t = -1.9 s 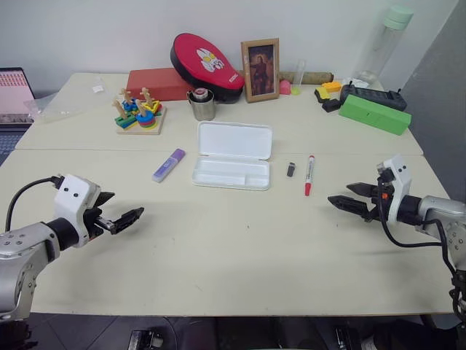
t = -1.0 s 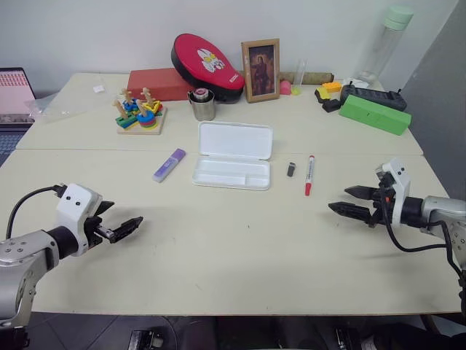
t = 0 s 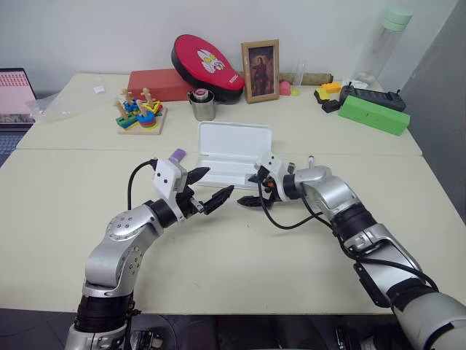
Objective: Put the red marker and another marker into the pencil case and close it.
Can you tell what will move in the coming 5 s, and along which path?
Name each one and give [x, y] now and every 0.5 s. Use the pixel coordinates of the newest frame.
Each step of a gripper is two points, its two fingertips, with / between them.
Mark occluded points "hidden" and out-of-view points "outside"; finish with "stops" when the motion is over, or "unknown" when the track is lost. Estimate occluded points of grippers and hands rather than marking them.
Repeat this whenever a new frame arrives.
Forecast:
white plastic pencil case: [233, 156] [233, 156] [234, 155] [230, 183] [229, 194] stops
red and white marker: [309, 175] [309, 175] [309, 175] [309, 175] [309, 175] [309, 175] [309, 175] [291, 170] [227, 167] [227, 205] [228, 206]
left gripper: [210, 168]/[234, 186] [206, 163]/[232, 180] [202, 162]/[229, 180] [199, 172]/[224, 192] [217, 171]/[241, 194] [265, 157]/[287, 183] [265, 148]/[288, 173] [246, 151]/[270, 174] [175, 175]/[203, 191] [161, 183]/[190, 196] [148, 169]/[177, 178]
right gripper: [248, 179]/[237, 201] [244, 182]/[242, 190] [243, 184]/[240, 190] [244, 212]/[243, 222] [262, 190]/[256, 207] [315, 167]/[294, 171] [315, 181]/[299, 181] [297, 176]/[290, 178] [238, 168]/[233, 177] [230, 190]/[227, 202] [213, 140]/[204, 172]

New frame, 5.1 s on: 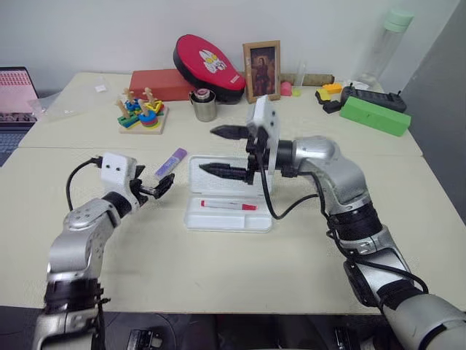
purple highlighter: [169, 165] [169, 165] [170, 165] [185, 150] [208, 203] [215, 220] stops
small black eraser: hidden hidden hidden hidden [291, 169] [291, 169] [291, 169] [292, 169] [292, 168] [277, 180] [256, 220]
left gripper: [146, 166]/[175, 174] [156, 166]/[181, 173] [163, 168]/[174, 171] [176, 153]/[186, 162] [199, 197]/[203, 212] [206, 209]/[208, 231] [224, 179]/[233, 210] [249, 145]/[269, 171] [246, 143]/[268, 168] [234, 171]/[247, 202] [216, 177]/[228, 209]
right gripper: [210, 131]/[199, 166] [216, 118]/[200, 152] [221, 118]/[205, 151] [246, 123]/[233, 155] [255, 136]/[245, 168] [260, 142]/[250, 174] [300, 145]/[278, 158] [302, 163]/[287, 170] [295, 167]/[290, 171] [275, 177]/[273, 183] [255, 208]/[252, 215]

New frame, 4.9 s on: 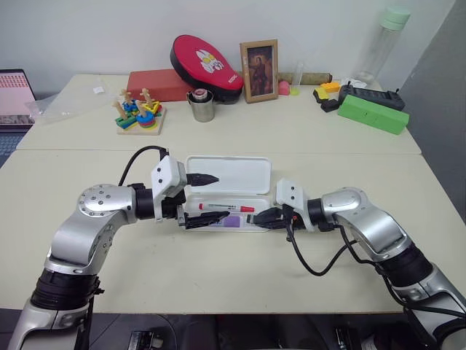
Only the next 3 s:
white plastic pencil case: [229, 194] [229, 194] [229, 194] [227, 198] [222, 207] [221, 215] [221, 217]
left gripper: [219, 179]/[230, 213] [201, 168]/[219, 195] [183, 156]/[207, 178] [171, 152]/[199, 172] [167, 159]/[194, 181] [173, 185]/[195, 212] [145, 176]/[173, 190]
right gripper: [255, 216]/[253, 222] [255, 178]/[250, 185] [254, 140]/[247, 148] [248, 145]/[244, 150] [235, 171]/[232, 174] [233, 205]/[231, 209] [262, 175]/[258, 185]

